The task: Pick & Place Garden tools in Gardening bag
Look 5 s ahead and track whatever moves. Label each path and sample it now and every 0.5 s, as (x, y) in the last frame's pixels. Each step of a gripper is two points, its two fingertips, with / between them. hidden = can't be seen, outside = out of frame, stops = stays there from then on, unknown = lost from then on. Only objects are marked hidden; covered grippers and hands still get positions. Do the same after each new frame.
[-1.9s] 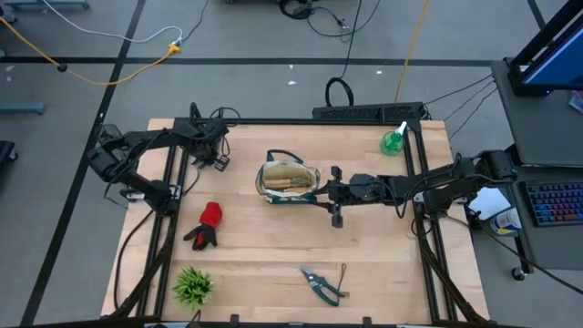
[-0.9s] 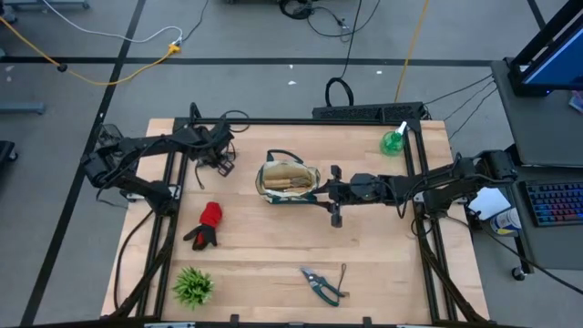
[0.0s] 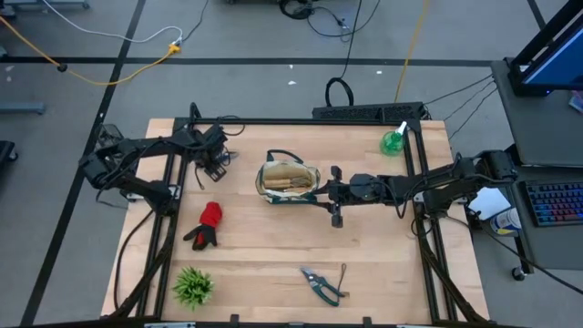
dark-handled pruning shears: (216, 159) (216, 157) (221, 157) (233, 159) (247, 159) (258, 153) (268, 154) (275, 159) (277, 165) (279, 172) (281, 179)
robot's left gripper: (206, 162)/(212, 169) (210, 168)/(212, 169) (215, 167)/(216, 169) (234, 166)/(236, 168) (250, 167)/(251, 169) (261, 157)/(262, 160) (274, 156)/(276, 160) (284, 159)/(285, 162) (290, 162)/(291, 166) (290, 177)/(291, 180) (277, 183)/(278, 186)
robot's right gripper: (310, 202)/(310, 194) (312, 203)/(312, 195) (323, 201)/(323, 193) (337, 198)/(337, 190) stops

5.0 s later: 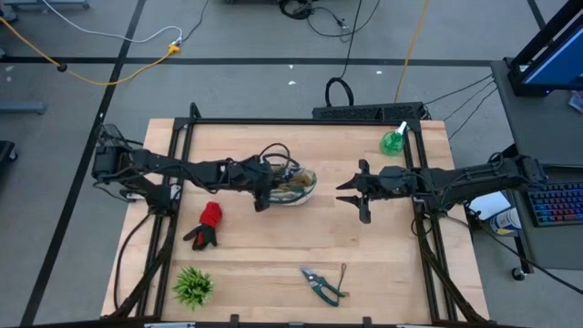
dark-handled pruning shears: (281, 179) (279, 185) (280, 187) (283, 189) stops
robot's left gripper: (277, 183)/(278, 186) (274, 188)/(273, 191) (275, 181)/(275, 190) (282, 177)/(283, 186) (287, 174)/(288, 183) (294, 176)/(295, 185) (295, 172)/(297, 182) (295, 172)/(297, 181) (295, 167)/(297, 176) stops
robot's right gripper: (337, 197)/(337, 189) (337, 197)/(337, 189) (337, 197)/(337, 189) (335, 200)/(335, 188) (329, 223)/(327, 212) (328, 247)/(326, 236) (331, 265)/(329, 255) (325, 278)/(325, 269) (328, 290)/(330, 281) (333, 290)/(337, 282) (329, 290)/(333, 281)

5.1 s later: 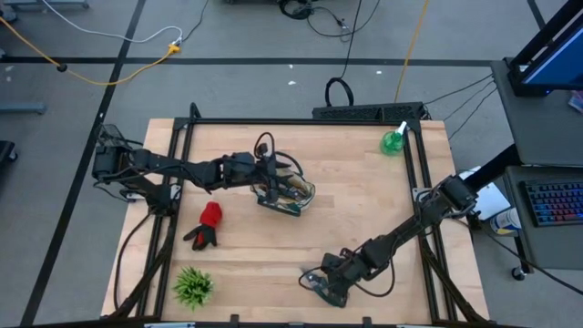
green-handled garden snips: (322, 286) (320, 278) (317, 262) (312, 243) (302, 211) (292, 178) (284, 149) (288, 166) (293, 184) (292, 186) (291, 189)
robot's left gripper: (291, 166)/(293, 175) (290, 167)/(292, 176) (288, 161)/(291, 170) (285, 160)/(288, 169) (274, 158)/(278, 168) (266, 154)/(269, 164) (260, 147)/(265, 157) (254, 141)/(260, 150) stops
robot's right gripper: (329, 287)/(332, 278) (326, 273)/(326, 268) (324, 262)/(325, 259) (317, 242)/(317, 239) (302, 214)/(302, 211) (285, 179)/(286, 176) (285, 146)/(286, 143) (290, 165)/(291, 163) (302, 183)/(303, 180) (304, 185)/(304, 182) (295, 185)/(295, 183)

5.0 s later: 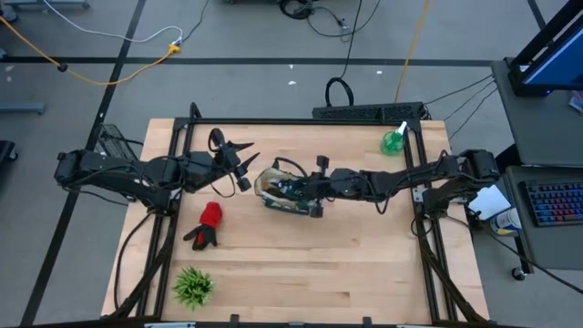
robot's right gripper: (295, 185)/(295, 183) (290, 182)/(290, 180) (298, 187)/(298, 185) (300, 198)/(299, 192) (300, 198)/(299, 186) (302, 194)/(302, 182) (302, 194)/(302, 183) (309, 188)/(310, 177) (332, 161)/(337, 151) (356, 150)/(363, 140) (389, 145)/(399, 139)

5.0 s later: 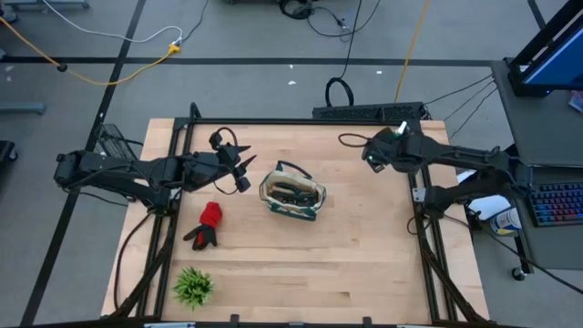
green spray bottle: (393, 141) (393, 141) (393, 141) (393, 141) (389, 138) (375, 140) (349, 150) (322, 160) (297, 173) (292, 181) (288, 188)
robot's left gripper: (251, 146)/(257, 155) (251, 146)/(257, 155) (251, 146)/(257, 155) (251, 146)/(257, 155) (251, 146)/(257, 155) (251, 146)/(257, 155) (251, 147)/(257, 155) (251, 147)/(257, 155) (251, 146)/(257, 155) (260, 153)/(263, 162) (278, 170)/(279, 180)
robot's right gripper: (389, 145)/(399, 139) (399, 147)/(408, 140) (384, 147)/(396, 142) (386, 142)/(398, 139) (391, 137)/(396, 136) (382, 141)/(384, 140) (351, 137)/(353, 136) (334, 152)/(335, 151) (314, 176)/(314, 175) (306, 186)/(307, 185) (303, 190)/(304, 188)

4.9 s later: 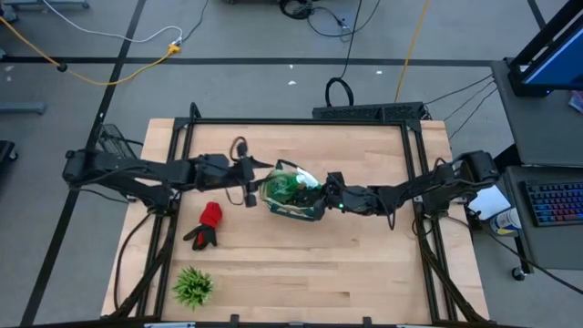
robot's left gripper: (273, 165)/(275, 175) (292, 179)/(293, 189) (301, 174)/(303, 189) (303, 173)/(305, 182) (302, 181)/(302, 191) (298, 187)/(297, 196) (295, 182)/(294, 194) (295, 172)/(294, 186) (295, 172)/(294, 186) (300, 174)/(300, 188) (299, 177)/(299, 185)
robot's right gripper: (303, 190)/(304, 189) (303, 189)/(304, 188) (304, 189)/(305, 188) (304, 189)/(305, 188) (302, 198)/(304, 194) (314, 196)/(316, 189) (313, 195)/(315, 188) (309, 196)/(309, 187) (310, 192)/(310, 182) (306, 192)/(307, 182) (303, 191)/(304, 181)

